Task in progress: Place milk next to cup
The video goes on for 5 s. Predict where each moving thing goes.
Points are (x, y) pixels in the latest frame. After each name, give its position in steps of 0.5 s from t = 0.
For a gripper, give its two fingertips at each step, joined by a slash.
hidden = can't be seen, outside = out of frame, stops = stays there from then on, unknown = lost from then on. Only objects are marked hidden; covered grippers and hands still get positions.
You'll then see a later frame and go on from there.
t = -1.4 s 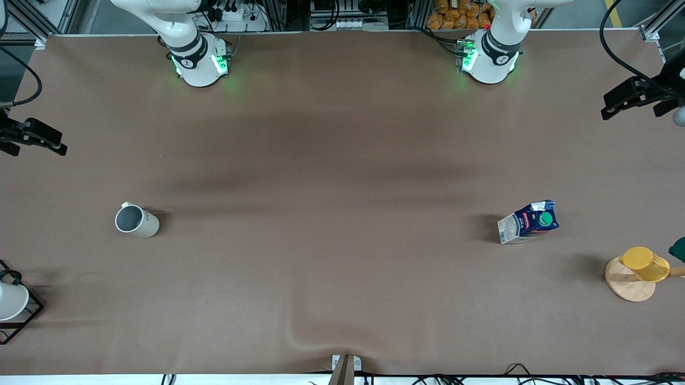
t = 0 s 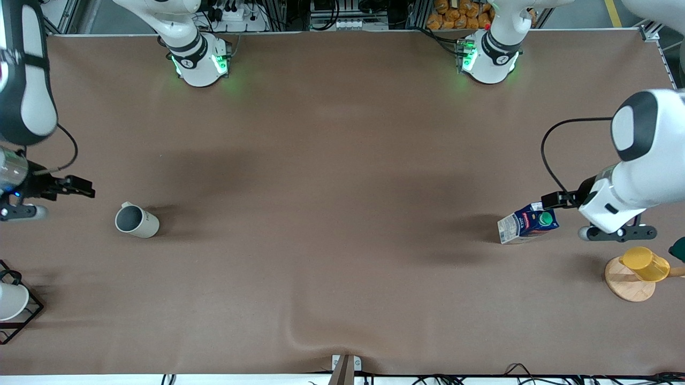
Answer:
grey mug: (137, 220) (139, 220) (141, 220) (147, 222) (169, 224) (223, 219) (294, 209) (329, 206) (339, 208) (350, 209) (352, 210)
blue and white milk carton: (528, 222) (528, 222) (528, 222) (528, 222) (529, 224) (526, 219) (520, 208) (504, 199) (480, 190) (457, 182) hidden
robot's left gripper: (546, 207)/(583, 205) (536, 213)/(570, 210) (528, 217)/(561, 214) (530, 217)/(557, 215) (532, 222)/(552, 220) (538, 225)/(551, 224) (533, 210)/(548, 210) (507, 189)/(522, 190) (495, 185)/(510, 186) (466, 172)/(481, 173) (424, 155)/(439, 155)
robot's right gripper: (56, 196)/(91, 194) (99, 221)/(124, 218) (113, 227)/(130, 224) (124, 227)/(126, 227) (137, 228)/(139, 228) (205, 218)/(207, 218) (282, 202)/(283, 203) (334, 203)/(335, 204) (336, 203)/(343, 206) (310, 195)/(337, 209) (237, 214)/(270, 222)

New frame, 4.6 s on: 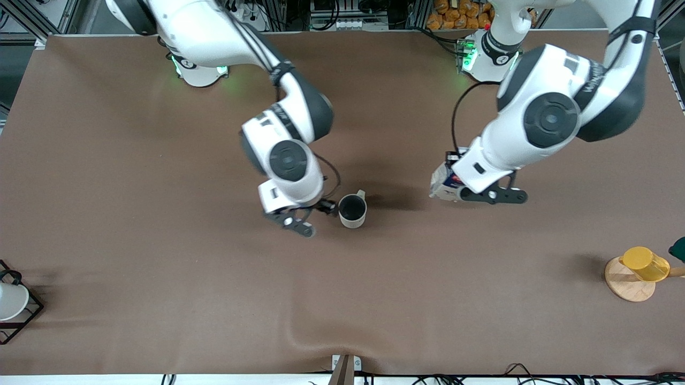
blue and white milk carton: (452, 180) hidden hidden hidden hidden hidden hidden (355, 171) stops
robot's left gripper: (457, 168)/(472, 169) (415, 152)/(430, 152) (393, 150)/(407, 150) (365, 150)/(379, 150) (355, 155)/(368, 155) (356, 162)/(369, 162) (352, 165)/(364, 165) (347, 167)/(369, 166) (343, 150)/(378, 149) (450, 162)/(492, 156) (533, 168)/(577, 162)
robot's right gripper: (298, 198)/(327, 211) (217, 220)/(252, 227) (130, 235)/(166, 234) (35, 221)/(75, 211) (8, 189)/(51, 179) (36, 176)/(77, 167) (41, 173)/(83, 167) (32, 170)/(75, 167) (28, 168)/(73, 166) (37, 167)/(81, 164) (40, 165)/(83, 163)

